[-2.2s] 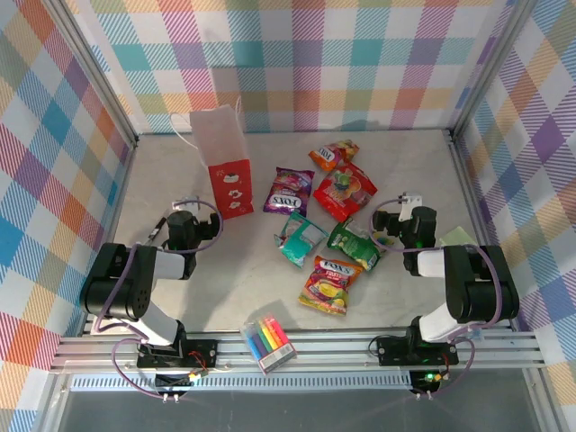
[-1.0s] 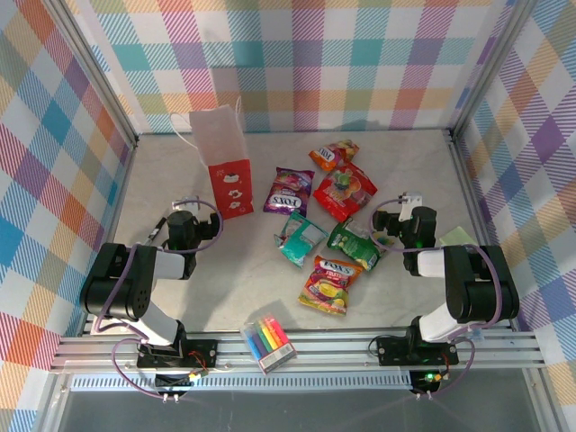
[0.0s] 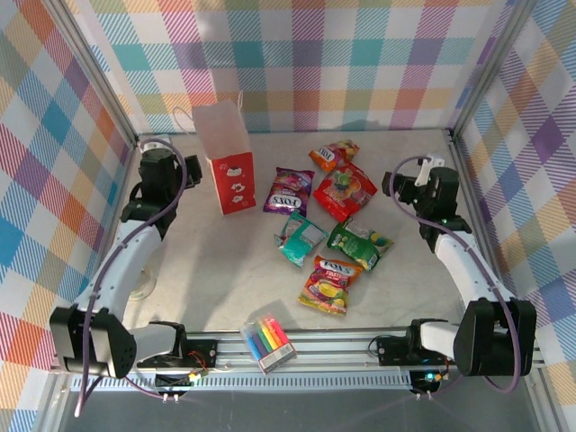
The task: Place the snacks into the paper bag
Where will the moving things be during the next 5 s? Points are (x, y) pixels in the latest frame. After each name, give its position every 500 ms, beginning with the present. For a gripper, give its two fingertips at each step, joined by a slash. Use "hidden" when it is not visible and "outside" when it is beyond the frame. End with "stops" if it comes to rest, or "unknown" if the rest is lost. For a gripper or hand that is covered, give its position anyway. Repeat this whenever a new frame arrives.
red and white paper bag: (226, 158) (226, 158) (226, 158) (226, 158) (227, 158) (226, 175) (223, 201) (222, 209) stops
robot's left gripper: (159, 167)/(189, 160) (167, 154)/(193, 144) (190, 157)/(211, 148) (198, 151)/(212, 146) (205, 150)/(205, 150) (206, 157)/(207, 157) (199, 190)/(199, 190) (198, 205)/(200, 205) (187, 208)/(203, 204) (171, 190)/(189, 186) (172, 186)/(184, 183)
robot's right gripper: (390, 175)/(421, 179) (375, 173)/(406, 178) (362, 177)/(393, 179) (363, 175)/(395, 176) (365, 178)/(397, 178) (365, 183)/(398, 184) (356, 196)/(388, 198) (349, 205)/(381, 206) (337, 212)/(369, 213) (320, 221)/(351, 221) (293, 236)/(323, 235)

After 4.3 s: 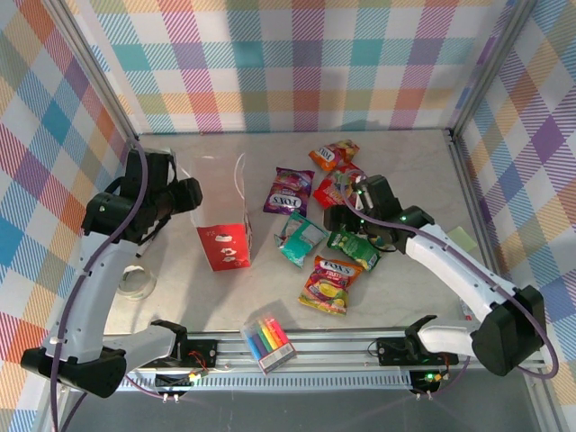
teal snack packet: (300, 239) (300, 239) (300, 239) (300, 239) (297, 238) (297, 235) (296, 233) (298, 223) (303, 196) (297, 167) (282, 140)
robot's left gripper: (174, 195)/(193, 191) (173, 188)/(186, 185) (170, 189)/(182, 186) (171, 190)/(184, 187) (172, 191)/(184, 188) (172, 191)/(184, 188) (176, 191)/(188, 188) (176, 187)/(182, 184) (178, 194)/(192, 189) (188, 204)/(197, 200) (190, 205)/(195, 203)
robot's right gripper: (329, 218)/(360, 219) (307, 230)/(337, 230) (286, 238)/(316, 239) (286, 245)/(316, 250) (281, 242)/(310, 249) (283, 243)/(305, 248) (292, 239)/(297, 240) (297, 234)/(302, 234) (302, 204)/(307, 204) (299, 162)/(304, 162) (288, 150)/(294, 149)

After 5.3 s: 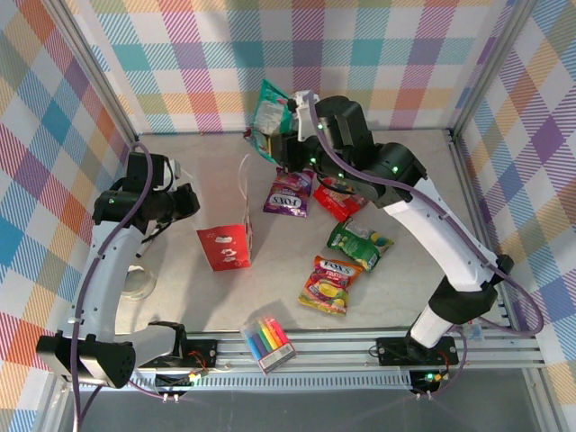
teal snack packet: (274, 123) (224, 140) (196, 151) (205, 158) (215, 174) (220, 189) hidden hidden hidden hidden (227, 235)
robot's right gripper: (272, 143)/(278, 142) (215, 157)/(220, 156) (197, 168)/(202, 167) (207, 174)/(213, 173) (219, 188)/(224, 186) (222, 204)/(229, 200) (217, 208)/(234, 200) (237, 192)/(259, 179) (297, 202)/(326, 192) (320, 252)/(352, 250) (325, 286)/(358, 291)

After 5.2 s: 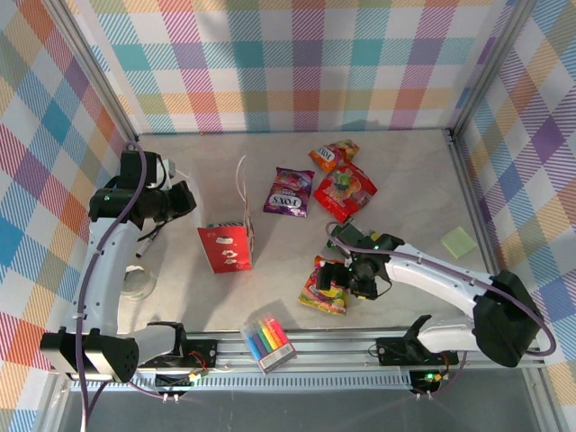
orange Fox's fruits candy packet: (328, 285) (329, 285) (331, 280) (329, 265) (327, 250) (314, 197) (291, 137) (250, 109) (204, 126) (201, 150) (210, 161)
robot's right gripper: (322, 289)/(354, 295) (319, 293)/(350, 301) (324, 293)/(345, 299) (325, 280)/(331, 281) (328, 264)/(333, 264) (321, 207)/(326, 207) (295, 143)/(301, 142) (255, 122)/(259, 121) (204, 147)/(208, 145) (208, 167)/(211, 165) (222, 173)/(226, 171)

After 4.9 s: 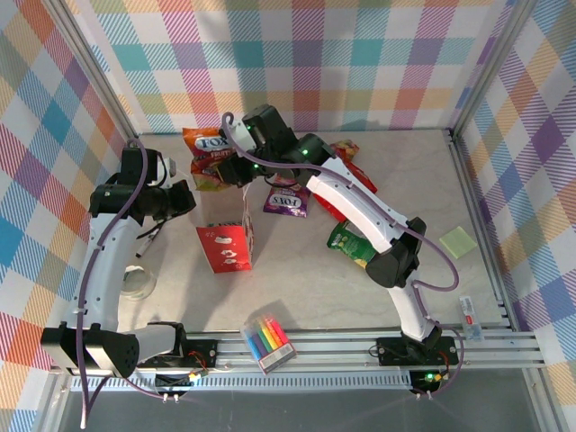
orange Fox's fruits candy packet: (210, 159) (212, 169) (215, 181) (221, 201) (223, 210) stops
robot's right gripper: (221, 172)/(224, 170) (224, 183)/(228, 180) (219, 186)/(233, 177) (220, 173)/(236, 163) (262, 167)/(288, 148) (317, 209)/(349, 196) (355, 224)/(388, 228) (362, 238)/(386, 255) (359, 239)/(380, 259) stops

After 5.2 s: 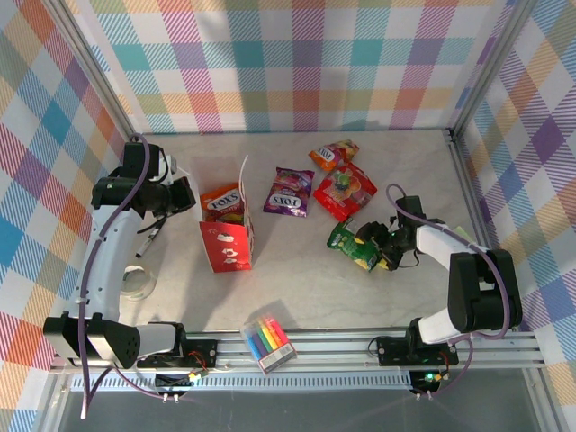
green snack packet: (359, 244) (355, 242) (355, 241) (353, 225) (323, 197) (275, 162) (233, 135) (213, 141) (194, 148) (199, 162) (204, 169)
robot's right gripper: (357, 241)/(375, 260) (354, 245)/(371, 261) (362, 247)/(368, 252) (369, 241)/(374, 243) (350, 194)/(356, 195) (305, 141)/(310, 141) (243, 148)/(248, 147) (220, 146)/(225, 144) (215, 150)/(218, 146) (222, 160)/(224, 155) (226, 168)/(227, 163)

